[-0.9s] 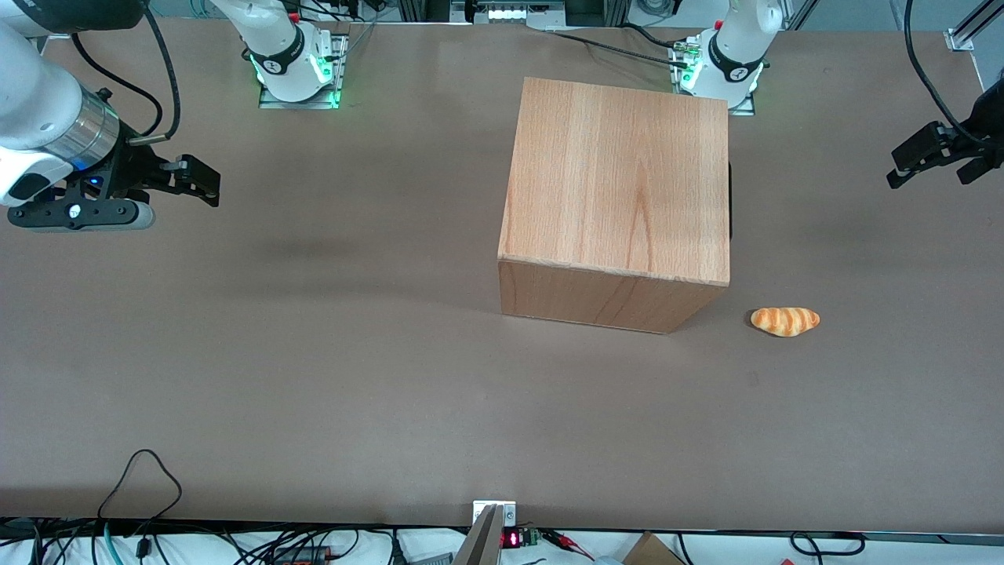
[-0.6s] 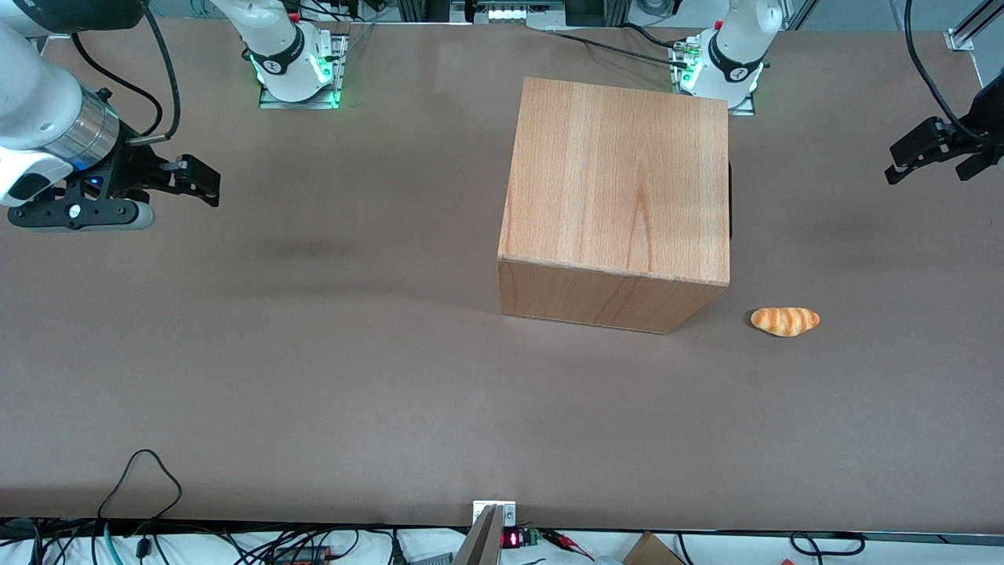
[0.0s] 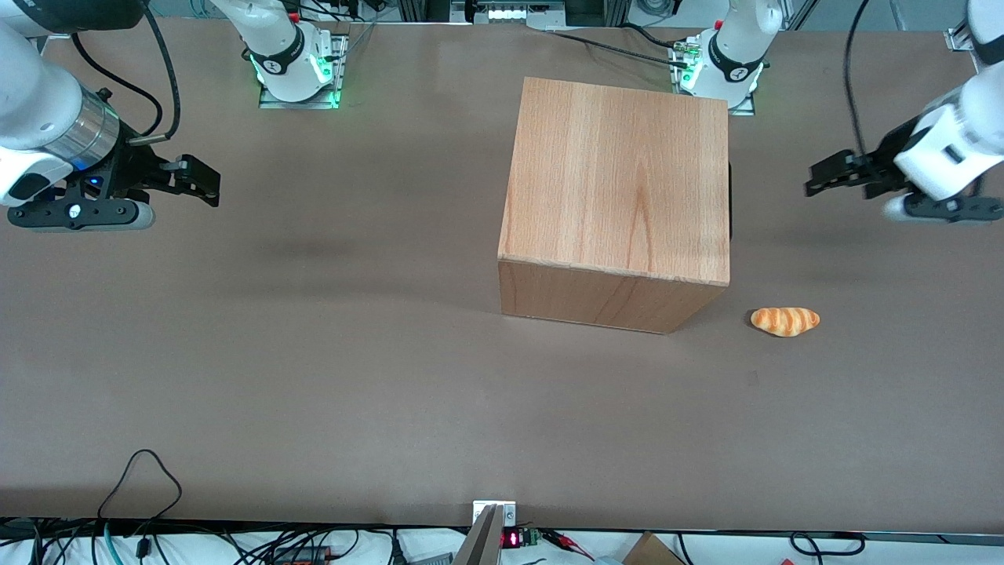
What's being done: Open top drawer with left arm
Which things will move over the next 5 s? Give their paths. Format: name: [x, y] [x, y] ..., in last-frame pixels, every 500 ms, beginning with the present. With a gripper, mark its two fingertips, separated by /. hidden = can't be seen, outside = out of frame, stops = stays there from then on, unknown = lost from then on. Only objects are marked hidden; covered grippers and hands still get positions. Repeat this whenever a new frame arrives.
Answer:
wooden top drawer: [631, 209] [631, 209] [631, 209] [631, 209] [631, 209] [631, 209] [640, 210] [660, 211] [680, 213] [705, 215] [731, 217]
right gripper: [811, 169]/[806, 191] [762, 192]/[756, 209] [745, 195]/[740, 210] [735, 197]/[731, 210] [731, 198]/[727, 210] [728, 200]/[725, 210] [738, 203]/[735, 212] [759, 208]/[756, 217] [780, 212]/[777, 222] [804, 217]/[801, 225] [833, 220]/[829, 228]

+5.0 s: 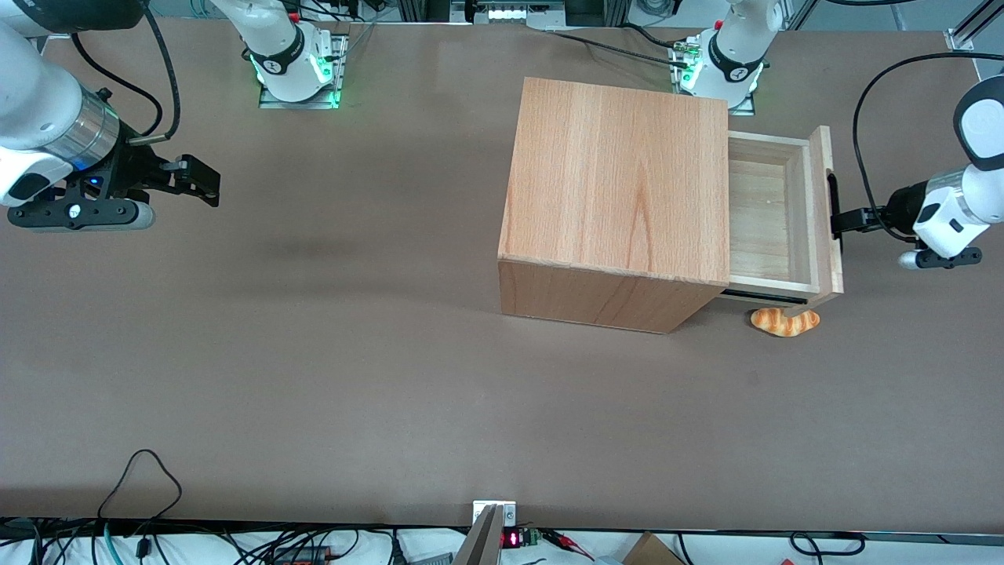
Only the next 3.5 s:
wooden top drawer: [731, 217] [756, 218] [764, 220] stops
right gripper: [833, 220]/[830, 228] [859, 223]/[856, 231] [867, 224]/[864, 232] [898, 217]/[888, 230] [896, 208]/[886, 227] [887, 195]/[880, 219] [891, 183]/[885, 210] [896, 174]/[891, 201]

